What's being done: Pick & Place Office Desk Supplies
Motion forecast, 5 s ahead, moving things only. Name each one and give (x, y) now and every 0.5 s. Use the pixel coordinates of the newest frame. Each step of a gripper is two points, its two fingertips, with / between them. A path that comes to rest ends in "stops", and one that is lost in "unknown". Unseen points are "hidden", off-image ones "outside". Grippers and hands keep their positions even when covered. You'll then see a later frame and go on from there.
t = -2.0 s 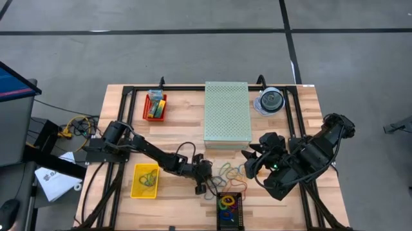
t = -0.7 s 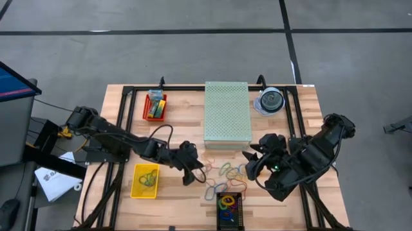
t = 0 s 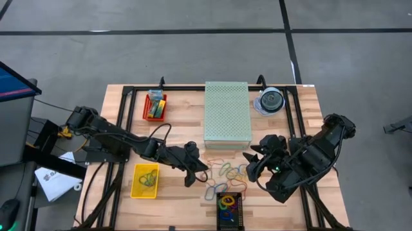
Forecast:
robot's left gripper: (208, 168)/(208, 169) (206, 168)/(206, 170) (202, 173)/(202, 177) (219, 174)/(219, 178) (220, 175)/(220, 179) (222, 174)/(222, 177) (222, 174)/(221, 177) (223, 175)/(223, 175) stops

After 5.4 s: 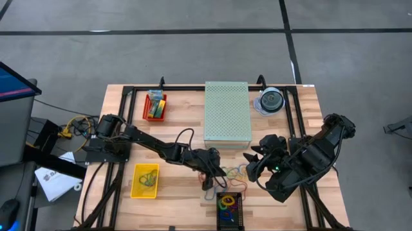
green rubber band: (223, 171) (223, 171) (223, 172) (213, 172) (186, 173) hidden (147, 179) hidden hidden (147, 179) (147, 179)
robot's left gripper: (226, 175)/(226, 175) (226, 175)/(226, 175) (227, 175)/(227, 176) (224, 179)/(224, 179) (191, 176)/(191, 176) (160, 172)/(160, 172) (146, 179)/(147, 179) (144, 178)/(148, 182) (165, 169)/(167, 174) (197, 161)/(196, 166) (205, 179)/(203, 184)

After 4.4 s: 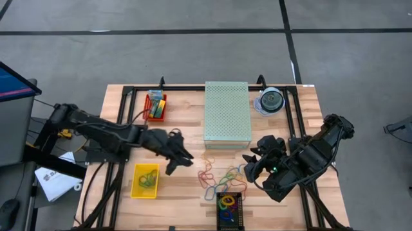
robot's left gripper: (193, 159)/(193, 164) (204, 176)/(202, 182) (209, 178)/(207, 183) (209, 174)/(208, 179) (207, 176)/(207, 178) (209, 173)/(209, 173) (208, 166)/(208, 166) (176, 168)/(176, 168) (149, 175)/(149, 175) (143, 177)/(145, 179) (159, 174)/(162, 180)

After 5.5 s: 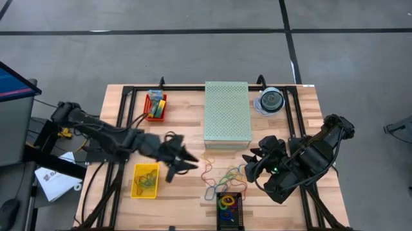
red rubber band: (208, 175) (208, 175) (208, 175) (208, 175) (208, 175) (208, 175) (207, 175) (192, 176) hidden (148, 176) (149, 176)
robot's left gripper: (198, 163)/(197, 168) (209, 174)/(207, 180) (208, 182)/(207, 186) (210, 177)/(209, 181) (204, 180)/(203, 184) (205, 178)/(205, 178) (209, 178)/(209, 178) (201, 173)/(201, 173) (170, 168)/(170, 169) (149, 168)/(149, 168) (143, 173)/(143, 173)

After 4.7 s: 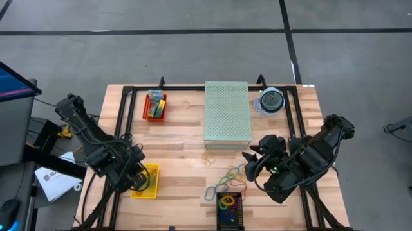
robot's left gripper: (143, 170)/(143, 170) (145, 177)/(145, 177) (146, 177)/(152, 184) (191, 161)/(192, 168) (199, 165)/(198, 171) (208, 155)/(210, 161) (204, 157)/(208, 160) (204, 159)/(207, 161) (206, 163)/(207, 163) (201, 176)/(201, 176) (167, 177)/(167, 177)
robot's right gripper: (242, 153)/(249, 147) (241, 150)/(249, 145) (240, 148)/(249, 142) (241, 152)/(250, 145) (244, 159)/(252, 152) stops

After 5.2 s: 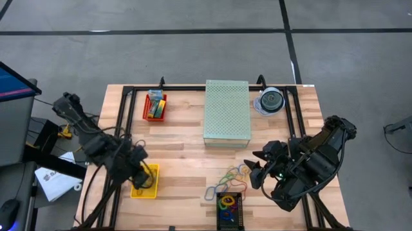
robot's left gripper: (150, 176)/(150, 176) (141, 178)/(143, 179) (165, 171)/(169, 175) (199, 139)/(199, 139) (204, 135)/(204, 135) (206, 137)/(206, 137) (206, 141)/(206, 141) (207, 150)/(207, 150) (193, 172)/(193, 174) (194, 153)/(191, 158) (191, 136)/(188, 142)
robot's right gripper: (244, 160)/(252, 153) (243, 157)/(252, 150) (243, 157)/(251, 151) (243, 157)/(251, 151) (244, 158)/(252, 152) (245, 160)/(253, 153) (245, 160)/(253, 153) (247, 163)/(254, 156) (250, 171)/(258, 164) (258, 184)/(267, 181) (258, 190)/(261, 181)

